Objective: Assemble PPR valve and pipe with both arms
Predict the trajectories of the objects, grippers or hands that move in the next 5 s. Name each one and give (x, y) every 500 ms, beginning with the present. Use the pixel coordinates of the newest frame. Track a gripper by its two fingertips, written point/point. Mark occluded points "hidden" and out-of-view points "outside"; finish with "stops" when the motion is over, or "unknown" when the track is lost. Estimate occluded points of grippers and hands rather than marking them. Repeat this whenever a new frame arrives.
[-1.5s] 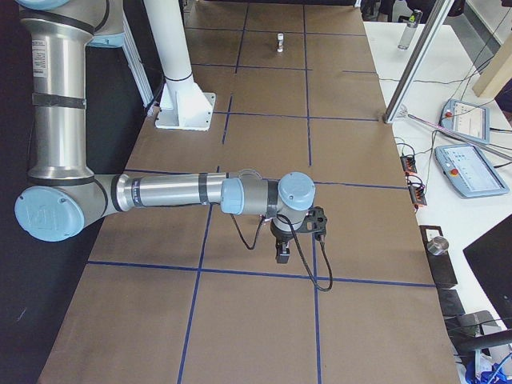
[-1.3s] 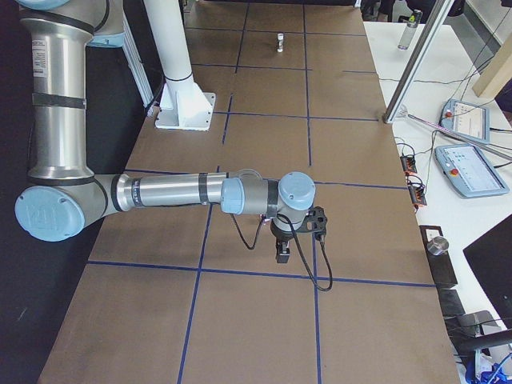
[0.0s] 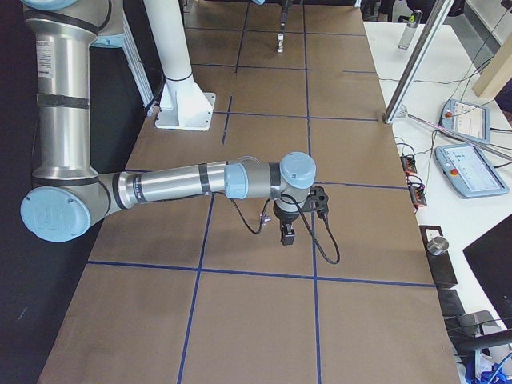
white PPR valve: (280, 42) (280, 42) (280, 42) (280, 42) (280, 47) (281, 52) (281, 70) (280, 89) (280, 103) (280, 105) (281, 108)
robot's left gripper: (284, 24)/(282, 31) (281, 32)/(281, 39) (281, 34)/(280, 40) (281, 37)/(280, 40) (283, 36)/(283, 39) (282, 45)/(282, 48) (271, 70)/(271, 74) (276, 89)/(277, 93) (280, 97)/(281, 101) stops

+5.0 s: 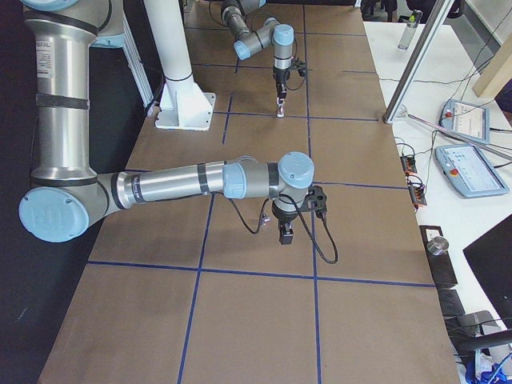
small metal pipe fitting: (264, 219) (264, 219) (264, 219) (264, 219) (264, 219) (264, 219) (264, 219) (266, 214) (268, 209) (273, 158) (279, 105)
robot's left gripper: (280, 100)/(281, 104) (279, 98)/(281, 105) (279, 92)/(282, 101) (281, 79)/(284, 86) (285, 71)/(288, 77) (284, 67)/(287, 73) (284, 66)/(287, 72) (284, 66)/(287, 71) (284, 64)/(287, 69) (280, 55)/(283, 60) (278, 54)/(281, 59)
robot's right gripper: (279, 213)/(282, 239) (279, 213)/(283, 239) (278, 205)/(281, 231) (271, 188)/(275, 210) (261, 195)/(263, 216) (257, 206)/(258, 226) (261, 208)/(262, 227) (263, 212)/(263, 224) (264, 206)/(265, 213) (277, 151)/(277, 157) (279, 99)/(277, 104)

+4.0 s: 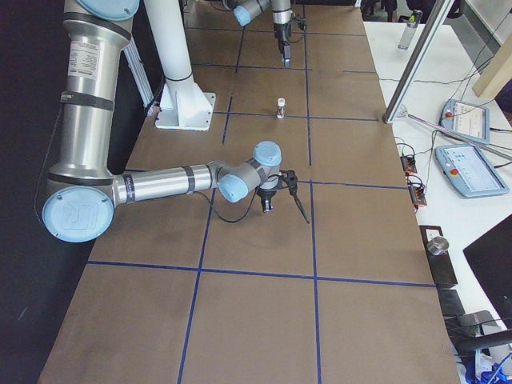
small metal pipe fitting: (268, 209) (274, 155) (279, 102) (283, 91) (282, 90) (282, 92) stops
robot's left gripper: (284, 63)/(287, 68) (280, 55)/(283, 60) stops
robot's right gripper: (265, 203)/(266, 210) (278, 147)/(277, 154) (280, 98)/(278, 103) (286, 84)/(283, 89) (282, 88)/(279, 92) (282, 91)/(279, 95) stops

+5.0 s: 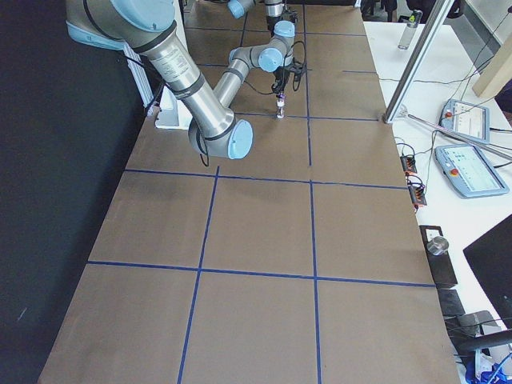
robot's left gripper: (277, 54)/(280, 60) (277, 54)/(280, 59) (277, 54)/(280, 59) (277, 52)/(280, 58) (277, 43)/(277, 50) (283, 20)/(280, 26) outside/(282, 4) outside stops
robot's right gripper: (281, 94)/(278, 98) (281, 94)/(278, 99) (284, 88)/(276, 99) (285, 88)/(276, 102) (291, 114)/(284, 131) (287, 157)/(285, 178) (277, 209)/(279, 235) (267, 246)/(272, 274) (268, 245)/(273, 273) (268, 244)/(273, 271) (271, 241)/(275, 269)

